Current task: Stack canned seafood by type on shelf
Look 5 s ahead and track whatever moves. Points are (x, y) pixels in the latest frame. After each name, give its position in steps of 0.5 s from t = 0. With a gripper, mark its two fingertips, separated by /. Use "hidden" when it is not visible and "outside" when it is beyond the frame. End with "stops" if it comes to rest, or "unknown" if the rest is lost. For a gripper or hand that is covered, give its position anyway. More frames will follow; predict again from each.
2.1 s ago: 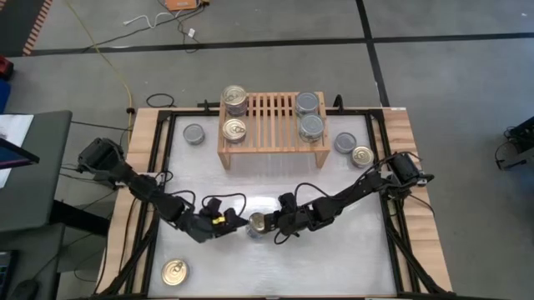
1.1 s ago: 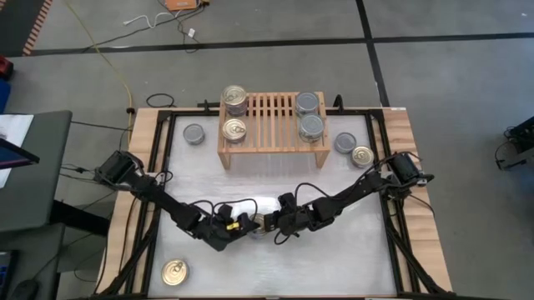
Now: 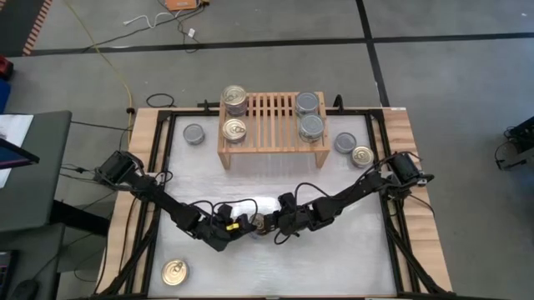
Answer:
gold pull-tab can: (258, 225) (259, 227) (262, 228) (259, 211) (247, 172) (234, 133) (233, 130) (232, 127) (231, 124) (235, 126) (235, 126)
robot's left gripper: (251, 230)/(257, 227) (251, 230)/(257, 227) (251, 231)/(257, 228) (254, 215)/(258, 213) (240, 170)/(241, 168) (225, 136)/(227, 131) (227, 126)/(230, 123) (226, 122)/(229, 119) (222, 122)/(226, 119) (226, 125)/(231, 122) (226, 124)/(230, 120)
robot's right gripper: (267, 218)/(268, 217) (268, 223)/(273, 221) (304, 231)/(310, 226) (321, 246)/(327, 241) (312, 239)/(318, 234) (289, 218)/(295, 215) (284, 209)/(291, 207) stops

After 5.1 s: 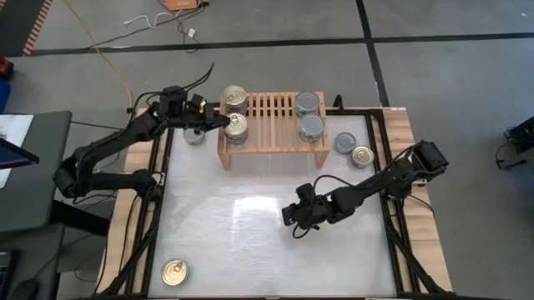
silver can: (194, 134) (194, 134) (194, 134) (194, 134) (194, 134) (194, 135) (194, 137) hidden (189, 175) (189, 175) hidden
robot's left gripper: (227, 124)/(230, 120) (222, 120)/(226, 116) (207, 122)/(212, 121) (197, 136)/(205, 138) (188, 132)/(198, 133) (190, 137)/(199, 138) (189, 149)/(198, 150) (186, 172)/(196, 172) (188, 174)/(197, 173) (182, 174)/(192, 173) (192, 189)/(202, 189)

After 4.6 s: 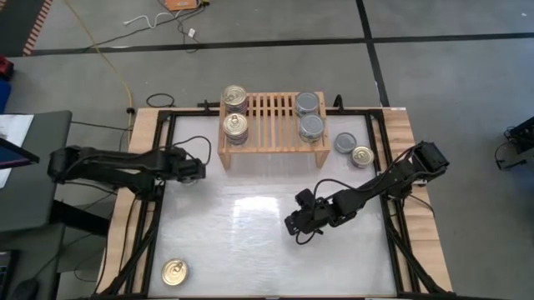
silver can: (189, 175) hidden (246, 227) (247, 228) (247, 228) (247, 214) (244, 189) (243, 182) (243, 182) (245, 184) (251, 199)
robot's left gripper: (183, 175)/(193, 175) (195, 193)/(205, 194) (237, 223)/(242, 226) (227, 221)/(233, 224) (228, 237)/(235, 239) (241, 242)/(249, 245) (235, 226)/(243, 226) (239, 213)/(247, 214) (244, 178)/(253, 183) (242, 177)/(251, 182) (250, 200)/(258, 205)
robot's right gripper: (288, 218)/(294, 214) (287, 217)/(293, 214) (287, 216)/(293, 213) (285, 220)/(291, 216) (285, 220)/(291, 216) (287, 224)/(292, 219) (291, 229)/(296, 224) stops

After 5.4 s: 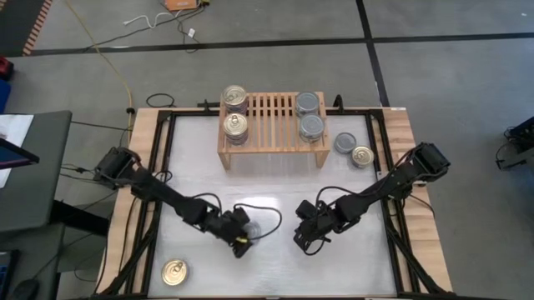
silver can: (249, 232) (244, 237) (244, 237) (248, 231) (253, 222) (258, 214) (258, 214) (258, 214) (258, 215) (262, 218) (277, 224)
robot's left gripper: (244, 238)/(249, 246) (236, 223)/(242, 230) (229, 237)/(237, 239) (235, 214)/(243, 217) (244, 215)/(253, 220) (238, 214)/(247, 217) (222, 196)/(231, 200) (218, 192)/(228, 196) (221, 195)/(231, 198) (231, 203)/(239, 206) (251, 222)/(258, 224)
robot's right gripper: (296, 231)/(301, 225) (290, 236)/(294, 230) (278, 236)/(280, 229) (276, 233)/(279, 227) (284, 238)/(287, 232) (275, 214)/(279, 209) (262, 207)/(268, 203) (264, 205)/(267, 202) (266, 209)/(269, 207) (269, 212)/(270, 212) (284, 213)/(284, 213)

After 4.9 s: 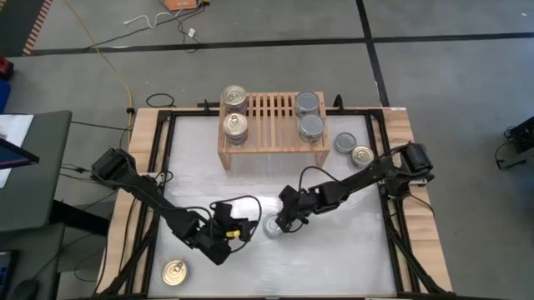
silver can: (274, 225) (285, 223) (290, 223) (290, 223) (291, 223) (296, 219) (294, 224) (289, 232) (289, 232) stops
robot's left gripper: (249, 220)/(257, 222) (251, 220)/(259, 223) (245, 207)/(253, 213) (250, 218)/(255, 227) (279, 234)/(282, 241) (286, 247)/(286, 247) (285, 240)/(285, 240) (271, 221)/(271, 221) (280, 237)/(280, 237) (285, 248)/(285, 248) (271, 234)/(271, 234)
robot's right gripper: (279, 215)/(280, 214) (298, 213)/(298, 213) (301, 223)/(301, 223) (303, 228)/(303, 228) (306, 206)/(307, 205) (298, 207)/(299, 206) (296, 213)/(296, 212) (303, 233)/(303, 233) (294, 210)/(295, 210) (294, 224)/(294, 223) (302, 235)/(302, 234)

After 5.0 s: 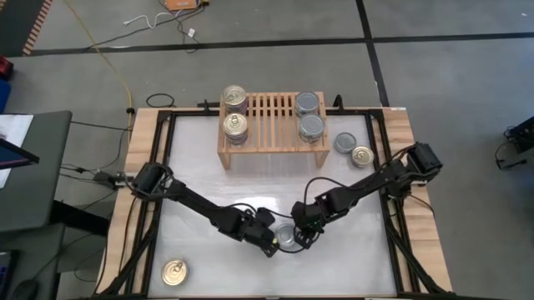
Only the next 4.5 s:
robot's left gripper: (271, 234)/(271, 234) (254, 224)/(254, 224) (248, 226)/(248, 226) (250, 219)/(250, 219) (251, 218)/(254, 222) stops
robot's right gripper: (302, 235)/(302, 234) (317, 232)/(317, 231) (327, 240)/(327, 239) (318, 230)/(319, 230) (310, 219)/(311, 218) (301, 222)/(304, 218) (295, 232)/(300, 224) (289, 235)/(295, 227) (296, 232)/(302, 227) (291, 231)/(297, 228)

